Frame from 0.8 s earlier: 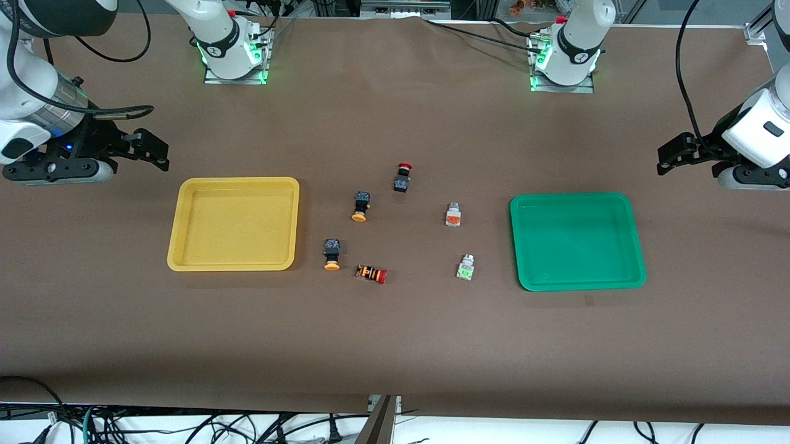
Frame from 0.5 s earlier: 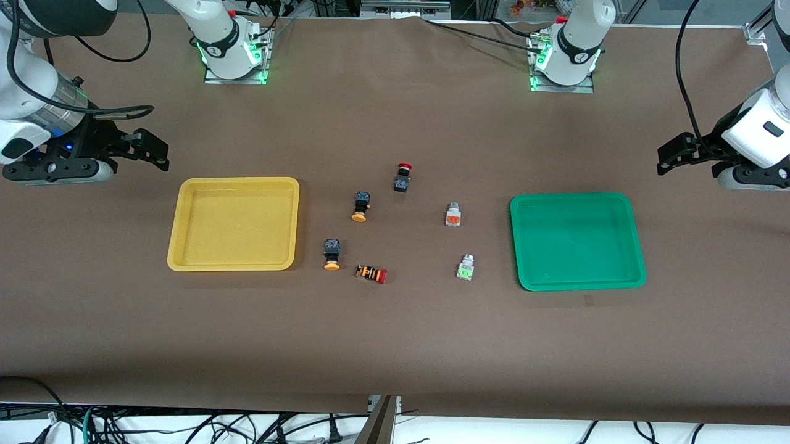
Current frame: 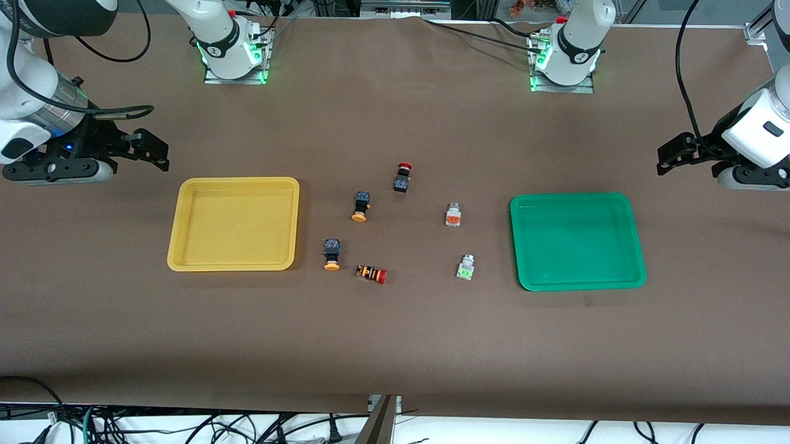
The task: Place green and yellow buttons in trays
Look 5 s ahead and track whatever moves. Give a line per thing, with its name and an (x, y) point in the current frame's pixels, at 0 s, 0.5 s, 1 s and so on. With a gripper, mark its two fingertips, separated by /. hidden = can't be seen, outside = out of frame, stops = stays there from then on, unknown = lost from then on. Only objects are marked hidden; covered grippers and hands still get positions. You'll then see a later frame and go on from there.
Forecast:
black button with yellow cap: (332, 254) (332, 254) (332, 254) (332, 254) (332, 254) (332, 254) (331, 254) hidden (221, 213) (222, 217) (223, 221)
white and green button: (465, 266) (465, 266) (465, 266) (465, 266) hidden hidden hidden hidden hidden hidden (568, 253)
robot's left gripper: (659, 171)/(709, 173) (630, 174)/(678, 179) (548, 227)/(591, 234) (479, 257)/(515, 267) (450, 260)/(482, 270) (453, 265)/(470, 271) (462, 268)/(476, 273) (535, 255)/(550, 260) (534, 247)/(563, 256) (490, 231)/(526, 236) (441, 218)/(473, 222)
robot's right gripper: (118, 170)/(166, 167) (116, 177)/(164, 174) (143, 186)/(190, 181) (204, 212)/(243, 205) (293, 235)/(327, 232) (321, 245)/(352, 243) (325, 250)/(339, 249) (274, 242)/(289, 240) (209, 218)/(223, 216) (213, 216)/(237, 215) (273, 199)/(301, 205)

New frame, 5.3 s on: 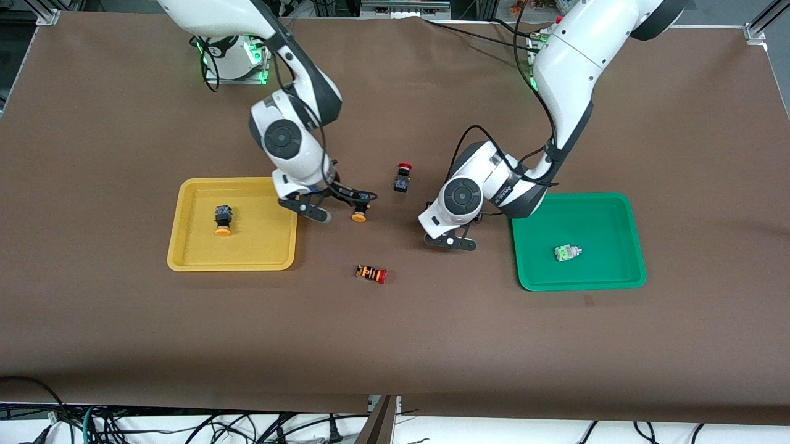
black button with yellow cap: (360, 206) (360, 206) (360, 206) (336, 209) (295, 213) (256, 212) stops
robot's left gripper: (435, 213)/(464, 218) (447, 214)/(460, 216) (532, 227)/(547, 231) (586, 229)/(600, 235) (586, 229)/(608, 240) (613, 225)/(655, 239) (651, 189)/(702, 197) (638, 161)/(686, 163) stops
robot's right gripper: (324, 192)/(350, 202) (352, 200)/(376, 211) (353, 205)/(374, 214) (355, 212)/(364, 215) (283, 224)/(295, 224) (250, 222)/(261, 220) (251, 224)/(274, 222) (232, 221)/(267, 217) (167, 173)/(210, 167) (148, 164)/(192, 159) (135, 163)/(181, 157)

